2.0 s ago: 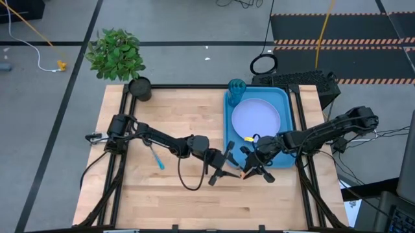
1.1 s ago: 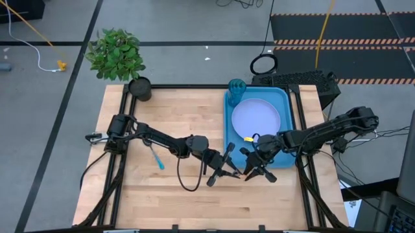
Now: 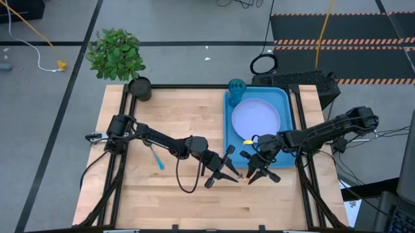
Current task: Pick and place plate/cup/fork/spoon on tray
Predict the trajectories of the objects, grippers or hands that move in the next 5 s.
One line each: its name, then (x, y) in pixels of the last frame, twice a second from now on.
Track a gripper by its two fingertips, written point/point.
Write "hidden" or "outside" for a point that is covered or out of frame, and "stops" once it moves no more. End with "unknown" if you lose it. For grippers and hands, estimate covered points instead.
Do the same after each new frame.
fork with orange handle: (243, 177) (240, 177) (239, 177) (239, 177) (239, 177) (239, 176) (240, 169) (243, 150) (244, 139) stops
robot's left gripper: (241, 179)/(238, 183) (242, 176)/(240, 180) (242, 176)/(240, 180) (242, 176)/(240, 181) (242, 177)/(239, 181) (241, 177)/(241, 178) (243, 171)/(243, 172) (247, 145)/(248, 146) (246, 136)/(246, 137) (245, 134)/(246, 137) (231, 134)/(233, 143)
robot's right gripper: (247, 182)/(245, 181) (243, 183)/(241, 182) (242, 182)/(241, 181) (242, 182)/(241, 181) (242, 181)/(240, 180) (241, 181)/(240, 179) (238, 172)/(234, 165) (238, 150)/(239, 137) (239, 140)/(242, 131) (241, 135)/(241, 134) (246, 137)/(246, 135)

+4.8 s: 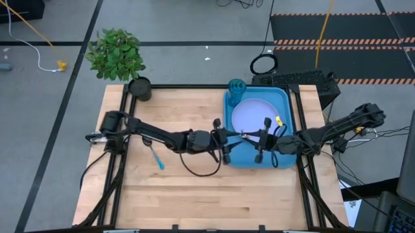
fork with orange handle: (244, 135) (248, 140) (254, 142) (257, 143) (257, 144) stops
robot's left gripper: (241, 134)/(243, 141) (219, 141)/(221, 149) (220, 155)/(221, 163) stops
robot's right gripper: (243, 136)/(243, 133) (249, 146)/(249, 144) (253, 148)/(254, 146) (256, 147)/(256, 145) stops

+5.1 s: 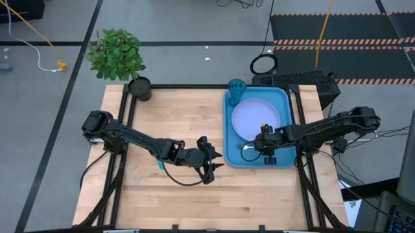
robot's left gripper: (222, 156)/(224, 164) (223, 156)/(224, 164) (221, 164)/(222, 173) (193, 176)/(193, 185) (165, 155)/(164, 162) (156, 151)/(154, 158) (169, 152)/(167, 159) (167, 151)/(165, 158) (153, 143)/(151, 150) (155, 145)/(154, 150) (154, 150)/(154, 151)
robot's right gripper: (258, 150)/(258, 145) (256, 154)/(256, 148) (260, 165)/(260, 161) (259, 182)/(259, 178) (255, 182)/(255, 177) (253, 178)/(253, 173) stops

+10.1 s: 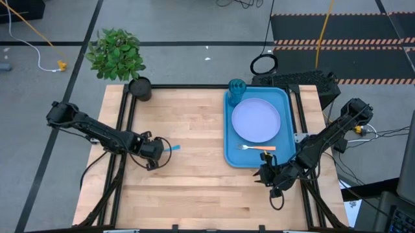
spoon with blue handle: (160, 151) (175, 152) (204, 158) (226, 163) (231, 164) (232, 165) (232, 166) (233, 166) (237, 167) (249, 165) (256, 156)
robot's left gripper: (158, 152)/(158, 153) (173, 153)/(173, 154) (200, 157)/(200, 157) (224, 162)/(224, 163) (228, 163)/(228, 163) (229, 163)/(229, 164) (229, 163)/(229, 164) (231, 165)/(231, 166) (236, 162)/(237, 169) (234, 157)/(235, 165) (235, 156)/(235, 165)
robot's right gripper: (254, 181)/(253, 176) (246, 171)/(246, 166) (242, 174)/(242, 168) (238, 173)/(238, 163) (234, 171)/(234, 161) (232, 170)/(232, 163) (232, 166)/(232, 164) (233, 165)/(233, 165) (238, 166)/(238, 166) (248, 165)/(248, 165) (257, 157)/(257, 156)

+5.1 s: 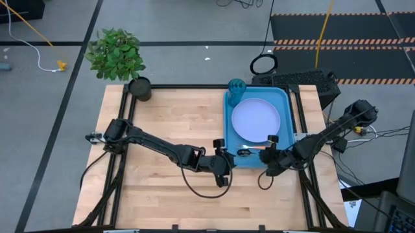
robot's left gripper: (235, 156)/(236, 165) (236, 157)/(237, 165) (236, 160)/(237, 169) (236, 160)/(237, 169) (236, 160)/(237, 169) (218, 141)/(220, 149) (194, 129)/(195, 131) (195, 136)/(195, 137) (195, 135)/(195, 135) (196, 138)/(196, 138) (195, 142)/(195, 142)
robot's right gripper: (258, 154)/(258, 154) (257, 153)/(257, 153) (255, 156)/(255, 155) (255, 155)/(255, 154) (253, 156)/(253, 154) (250, 153)/(250, 152) (258, 143)/(258, 143) (255, 151)/(255, 151) (258, 148)/(258, 148) (264, 146)/(264, 146) (266, 147)/(266, 147)

